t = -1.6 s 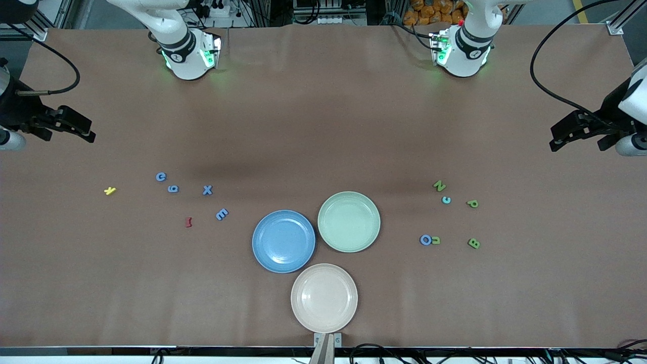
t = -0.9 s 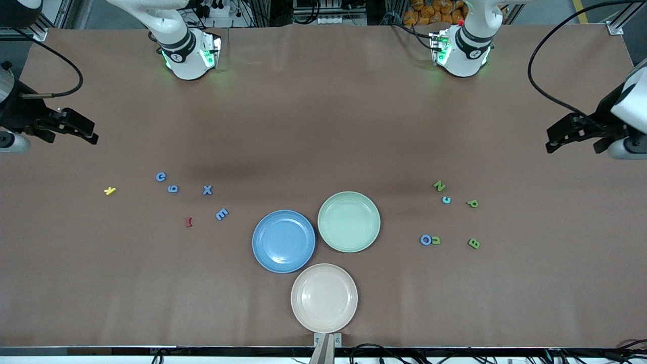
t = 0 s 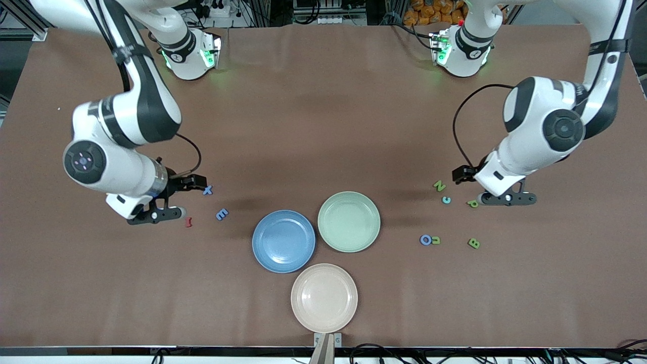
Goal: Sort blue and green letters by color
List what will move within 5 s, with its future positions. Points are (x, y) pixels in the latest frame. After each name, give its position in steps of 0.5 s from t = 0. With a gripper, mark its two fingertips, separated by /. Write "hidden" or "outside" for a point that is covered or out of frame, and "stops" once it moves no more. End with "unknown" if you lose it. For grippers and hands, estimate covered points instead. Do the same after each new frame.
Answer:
robot's left gripper: (460, 182)/(491, 183) (458, 182)/(489, 182) (458, 182)/(489, 182) (458, 182)/(489, 182) (455, 182)/(486, 181) (454, 183)/(485, 181) (454, 183)/(484, 181) (453, 184)/(483, 181) (441, 190)/(467, 182) (420, 195)/(443, 184) (420, 195)/(443, 184)
robot's right gripper: (171, 191)/(202, 186) (189, 195)/(217, 191) (201, 193)/(227, 189) (208, 195)/(232, 191) (197, 194)/(222, 189) (202, 185)/(228, 178) (187, 193)/(213, 188) (191, 191)/(217, 186) stops

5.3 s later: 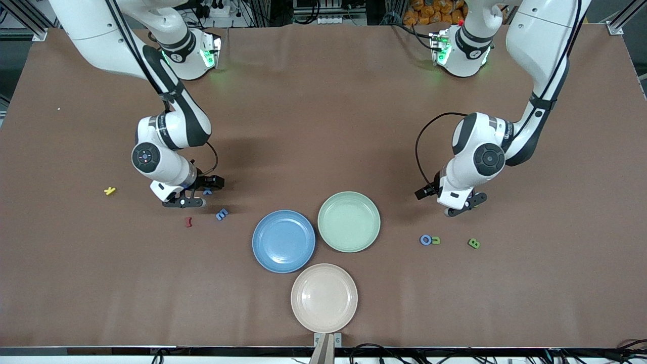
blue letter X: (207, 190) (207, 190) (207, 190) (215, 199) (229, 210) (261, 228) (277, 238) stops
robot's left gripper: (420, 195)/(443, 184) (420, 195)/(443, 184) (420, 195)/(443, 184) (420, 195)/(440, 181) (422, 194)/(437, 183) (424, 192)/(433, 186) (425, 193)/(436, 185) (425, 193)/(438, 183) (435, 195)/(449, 184) stops
robot's right gripper: (196, 187)/(220, 186) (199, 189)/(218, 189) (204, 191)/(211, 190) (208, 195)/(216, 195) (225, 209)/(233, 210) (254, 228)/(261, 229) (253, 229)/(275, 232) (233, 216)/(258, 215) (209, 221)/(233, 209) stops

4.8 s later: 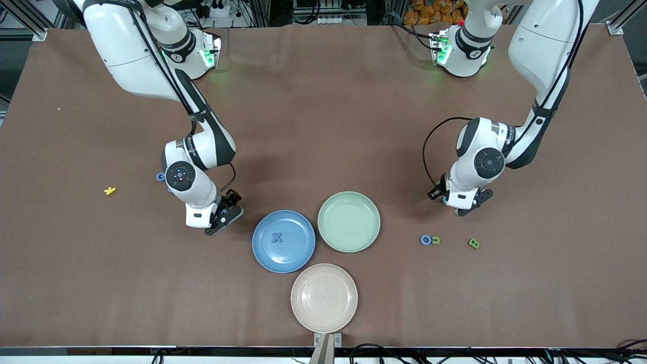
blue letter E: (221, 214) (221, 214) hidden hidden hidden (239, 232) (251, 239) (264, 247) (269, 250) stops
green letter N: (439, 186) (439, 186) hidden hidden hidden (357, 226) stops
robot's left gripper: (432, 194)/(445, 185) (433, 194)/(440, 189) (413, 201)/(421, 197) (376, 213)/(385, 210) (352, 225)/(367, 221) (371, 243)/(398, 240) (414, 243)/(441, 252) (448, 235)/(469, 256) (447, 233)/(460, 255) (437, 232)/(443, 248) (434, 230)/(440, 246)
robot's right gripper: (214, 223)/(235, 207) (211, 224)/(232, 208) (212, 223)/(233, 206) (217, 221)/(228, 212) (224, 225)/(234, 218) (243, 240)/(253, 234) (259, 246)/(270, 241) (249, 247)/(272, 235) (199, 246)/(219, 231) (169, 234)/(190, 222) (157, 203)/(184, 196)

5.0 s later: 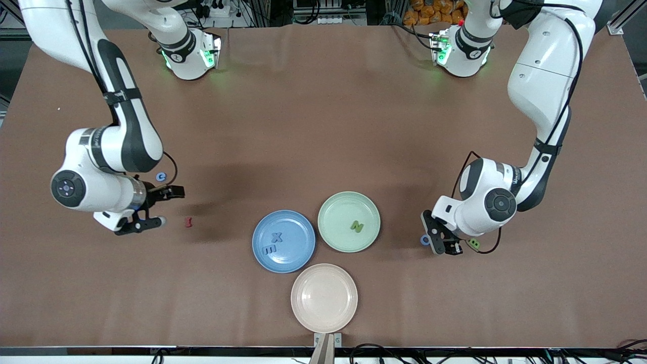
small blue letter g: hidden (173, 189) (173, 189) (173, 189) (173, 189) (173, 189) (173, 189) (173, 189) (172, 192) (181, 209) (204, 229)
robot's left gripper: (434, 230)/(440, 246) (434, 229)/(439, 245) (433, 231)/(438, 247) (434, 238)/(437, 245) (435, 243)/(438, 250) (416, 229)/(421, 236) (386, 216)/(392, 221) (356, 201)/(363, 205) (346, 200)/(362, 206) (385, 218)/(414, 225) (432, 207)/(463, 208)
robot's right gripper: (155, 201)/(182, 195) (141, 184)/(167, 179) (148, 185)/(174, 180) (152, 188)/(178, 185) (156, 190)/(181, 188) (158, 189)/(183, 188) (159, 188)/(184, 186) (161, 187)/(184, 186) (168, 189)/(177, 188) (168, 208)/(178, 207) (196, 232)/(207, 230)

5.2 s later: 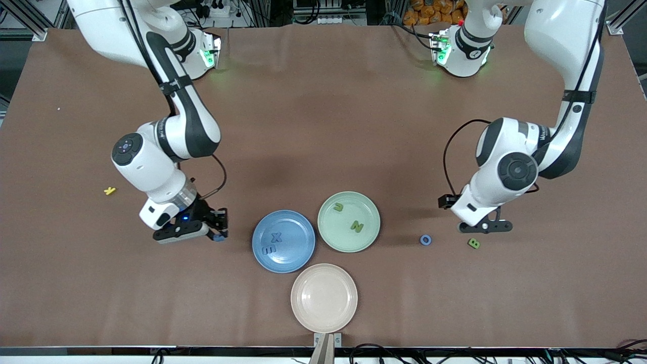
small blue letter g: (218, 237) (258, 241) (297, 245) stops
green letter P: hidden hidden (472, 203) (472, 203) (472, 203) (472, 203) (472, 204) (471, 207) (457, 214) (428, 222) (386, 226)
robot's left gripper: (446, 207)/(476, 205) (459, 201)/(486, 198) (459, 198)/(484, 195) (465, 202)/(488, 199) (465, 202)/(485, 201) (466, 205)/(485, 204) (467, 206)/(481, 205) (469, 207)/(479, 207) (453, 218)/(464, 218) (421, 224)/(432, 226) (378, 227)/(390, 229)
robot's right gripper: (217, 237)/(228, 235) (252, 236)/(266, 233) (238, 233)/(264, 228) (189, 213)/(213, 207) (147, 175)/(169, 169) (144, 171)/(166, 165) (148, 172)/(170, 166) (149, 176)/(172, 170) (152, 176)/(174, 171) (160, 175)/(169, 173) (157, 181)/(167, 179)

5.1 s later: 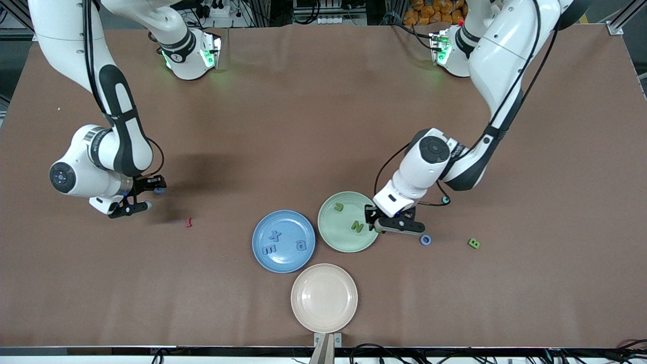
round blue letter G: (159, 189) (198, 211) (243, 229) (262, 235) (280, 244) (289, 249) stops
green letter P: (376, 227) (350, 225) stops
robot's left gripper: (371, 228)/(382, 230) (344, 224)/(356, 225) (354, 237)/(381, 238) (413, 259)/(441, 263) (451, 262)/(481, 270) (471, 259)/(500, 269) (469, 256)/(496, 266) (464, 246)/(490, 257) (466, 236)/(490, 248) stops
robot's right gripper: (156, 187)/(165, 184) (196, 210)/(205, 208) (241, 228)/(249, 227) (255, 234)/(269, 232) (242, 232)/(264, 228) (188, 230)/(212, 225) (138, 220)/(165, 213) (129, 206)/(155, 199) (104, 184)/(132, 177) (85, 181)/(113, 176) (89, 185)/(119, 182)

